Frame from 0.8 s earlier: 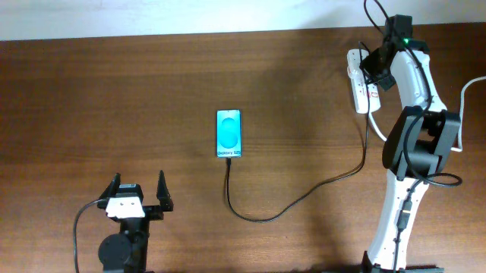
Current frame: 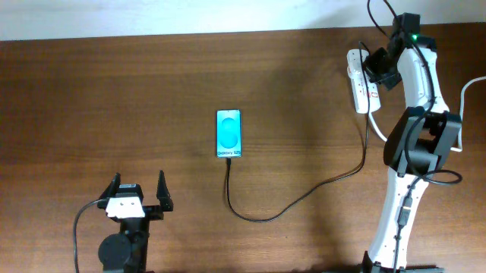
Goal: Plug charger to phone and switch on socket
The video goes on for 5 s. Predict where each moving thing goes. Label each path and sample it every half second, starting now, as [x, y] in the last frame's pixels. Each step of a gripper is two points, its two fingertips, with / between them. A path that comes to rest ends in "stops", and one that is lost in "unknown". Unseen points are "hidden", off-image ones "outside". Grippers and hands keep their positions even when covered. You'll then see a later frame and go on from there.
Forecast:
robot's right gripper: [369, 78]/[369, 78] [372, 76]/[372, 76] [371, 75]/[371, 76] [370, 76]/[370, 77] [365, 80]/[365, 80] [448, 90]/[448, 90] [479, 82]/[479, 82] [427, 197]/[481, 223] [410, 228]/[461, 252] [414, 257]/outside [348, 185]/[397, 161]

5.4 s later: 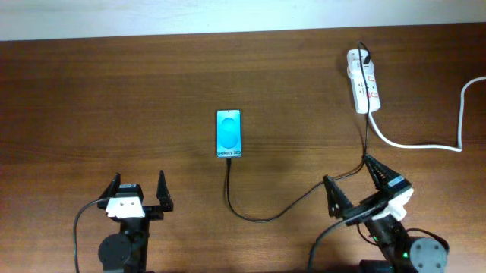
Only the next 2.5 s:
robot's right gripper: [327, 175]/[363, 156] [332, 165]/[368, 155] [338, 165]/[374, 162] stops

